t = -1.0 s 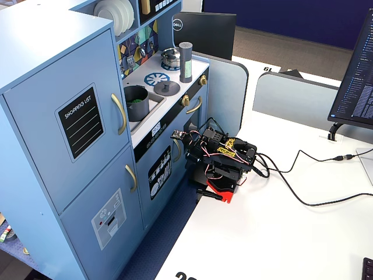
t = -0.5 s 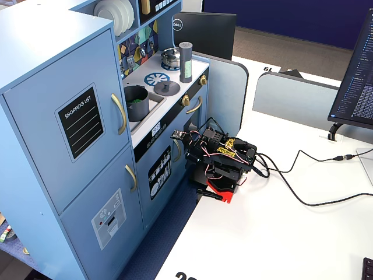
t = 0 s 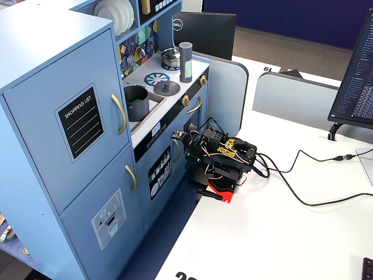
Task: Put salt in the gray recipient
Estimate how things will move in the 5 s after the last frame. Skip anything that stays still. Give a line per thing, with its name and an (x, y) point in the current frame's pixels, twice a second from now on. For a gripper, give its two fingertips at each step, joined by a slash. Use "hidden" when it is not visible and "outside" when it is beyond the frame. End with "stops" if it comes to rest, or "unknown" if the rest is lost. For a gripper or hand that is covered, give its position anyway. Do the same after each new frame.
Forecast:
gray salt shaker: (186, 62) (186, 62) (186, 62) (186, 62) (186, 62) (185, 62) (178, 58) (159, 54) (132, 68) (130, 76) (130, 70)
black robot gripper: (186, 168)/(188, 167) (186, 167)/(188, 166) (187, 121)/(191, 120) (183, 75)/(192, 75) (173, 65)/(191, 64) (170, 62)/(188, 58) (169, 53)/(181, 55) (154, 45)/(158, 59) (128, 58)/(127, 77) (130, 67)/(124, 86) (130, 61)/(123, 79)

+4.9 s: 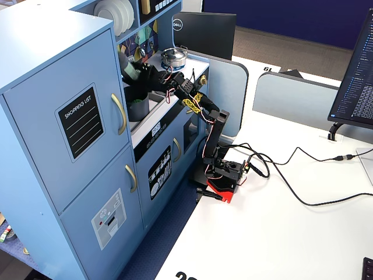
gray salt shaker: (131, 71) (129, 66) (135, 62) (166, 46) (184, 53) (185, 59) (185, 62) stops
black robot gripper: (131, 62)/(123, 80) (130, 58)/(122, 75) (134, 52)/(129, 69) (159, 40)/(168, 49) (174, 49)/(188, 49) (174, 55)/(188, 55) (175, 58)/(189, 57) (177, 64)/(192, 62) (177, 119)/(180, 120) (182, 164)/(184, 163) (186, 168)/(188, 167)

